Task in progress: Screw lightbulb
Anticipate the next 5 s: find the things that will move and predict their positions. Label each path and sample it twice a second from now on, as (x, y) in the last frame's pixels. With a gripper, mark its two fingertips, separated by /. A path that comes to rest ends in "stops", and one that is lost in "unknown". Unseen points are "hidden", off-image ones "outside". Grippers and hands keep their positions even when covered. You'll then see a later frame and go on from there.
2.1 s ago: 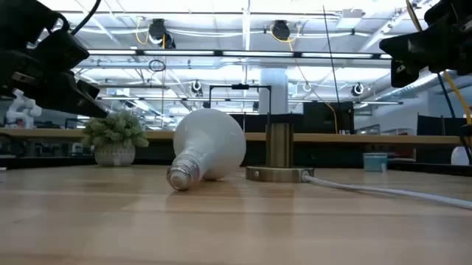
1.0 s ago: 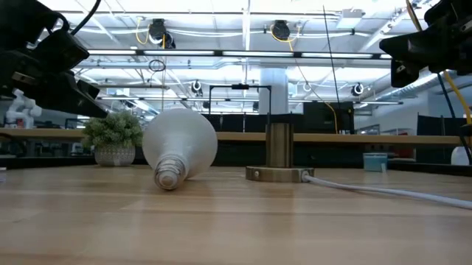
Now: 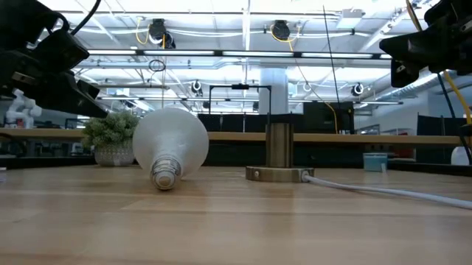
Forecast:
white light bulb: (170, 146) (183, 147) (195, 147) (186, 147) (181, 147) (176, 147) stops

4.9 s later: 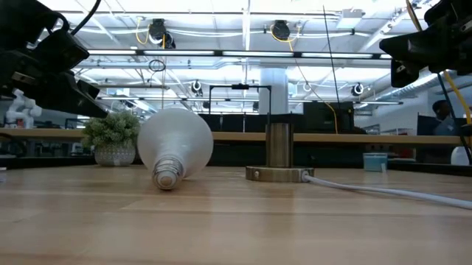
robot's left gripper: (105, 117)/(104, 117) (105, 117)/(104, 117) (105, 117)/(104, 117) (105, 117)/(104, 117) (105, 117)/(104, 117) (105, 117)/(104, 117) (105, 117)/(104, 117) (105, 117)/(104, 117) (105, 117)/(104, 117) (115, 99)/(114, 97) (115, 86)/(115, 85)
robot's right gripper: (380, 45)/(380, 45) (380, 45)/(380, 45) (380, 45)/(380, 45) (380, 40)/(380, 40) (367, 68)/(367, 68) (326, 43)/(326, 43) (265, 45)/(265, 45) (272, 76)/(272, 76) (336, 99)/(336, 99) (353, 114)/(353, 114) (325, 93)/(325, 93)

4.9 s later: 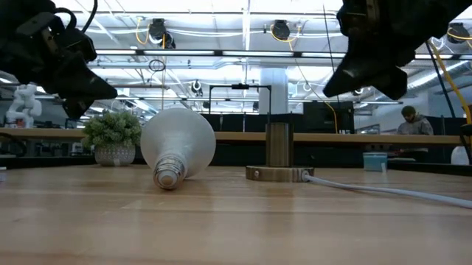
white light bulb: (178, 147) (178, 147) (178, 147) (178, 147) (178, 147) (178, 147) (178, 147) (178, 147) (186, 148) (192, 149) (199, 149)
robot's left gripper: (117, 95)/(116, 94) (138, 58)/(138, 56) (197, 58)/(198, 58) (278, 61)/(280, 58) (270, 74)/(294, 44) (263, 66)/(289, 28) (183, 125)/(212, 102) (150, 143)/(181, 128) (158, 163)/(189, 152) (156, 184)/(184, 179) (163, 180)/(180, 180)
robot's right gripper: (325, 93)/(325, 93) (328, 96)/(328, 96) (336, 99)/(336, 99) (346, 99)/(346, 99) (353, 97)/(353, 97) (353, 97)/(353, 97) (353, 97)/(353, 97) (353, 97)/(353, 97) (352, 97)/(352, 97) (352, 97)/(352, 97) (354, 122)/(354, 122)

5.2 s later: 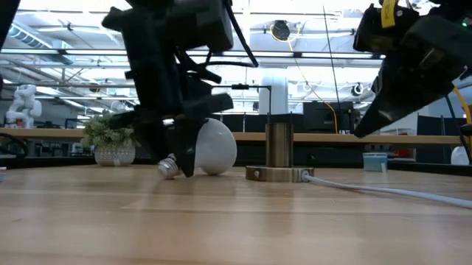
white light bulb: (204, 149) (223, 85) (279, 0) (306, 10) (285, 32) (282, 48) (282, 64) (280, 70) (287, 70) (293, 69) (300, 70)
metal lamp base with socket: (280, 157) (280, 157) (280, 157) (280, 157) (280, 157) (280, 157) (280, 157) (283, 157) (296, 157) (305, 157) (304, 157)
robot's left gripper: (173, 175)/(187, 176) (202, 110)/(213, 108) (281, 33)/(292, 25) (311, 47)/(318, 36) (293, 69)/(294, 59) (291, 82)/(292, 70) (287, 94)/(290, 87) (284, 103)/(287, 98) (303, 101)/(307, 95) (304, 102)/(308, 97) (310, 98)/(316, 93)
robot's right gripper: (357, 134)/(357, 134) (346, 129)/(346, 129) (328, 110)/(328, 110) (348, 101)/(348, 101) (330, 103)/(330, 103) (311, 90)/(311, 90) (285, 90)/(285, 90) (284, 92)/(284, 92) (284, 90)/(284, 90) (299, 85)/(299, 85) (300, 87)/(300, 87)

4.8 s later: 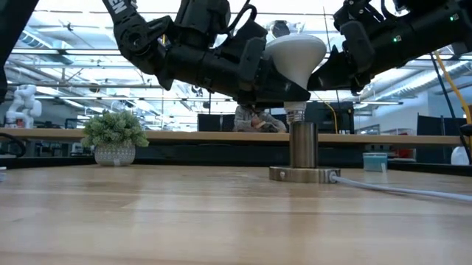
white light bulb: (295, 69) (307, 72) (306, 75) (305, 78) (304, 81) (305, 81) (305, 81) (303, 81) (301, 80) (299, 80) (278, 112)
robot's left gripper: (305, 101)/(310, 96) (316, 109)/(322, 105) (313, 111)/(320, 107) (311, 116)/(318, 112) (309, 119)/(317, 114) (308, 120)/(317, 116) (294, 126)/(302, 120) (258, 146)/(264, 140) (245, 150)/(251, 144) (247, 149)/(252, 142) (260, 137)/(268, 129)
robot's right gripper: (300, 87)/(300, 87) (304, 96)/(304, 96) (304, 96)/(304, 96) (306, 102)/(306, 102) (307, 104)/(307, 104) (308, 105)/(308, 105) (308, 105)/(308, 105) (308, 105)/(308, 105) (307, 104)/(307, 104) (305, 100)/(305, 100) (305, 101)/(305, 101)

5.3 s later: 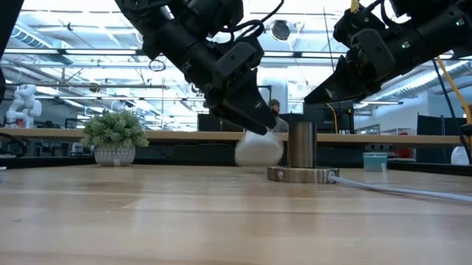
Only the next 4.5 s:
white light bulb: (259, 145) (240, 145) (238, 150) (244, 151) (251, 151) (276, 152) (283, 152) (284, 152) (284, 152) (301, 127)
robot's left gripper: (265, 133)/(273, 126) (233, 150)/(240, 152) (198, 130)/(203, 126) (193, 132)/(193, 132) stops
robot's right gripper: (305, 101)/(305, 101) (306, 102)/(306, 102) (302, 100)/(302, 100) (257, 91)/(257, 91) (236, 116)/(236, 116) (267, 143)/(267, 143) (276, 76)/(276, 76) (261, 99)/(265, 101) (273, 158)/(281, 159) (291, 157)/(293, 157)

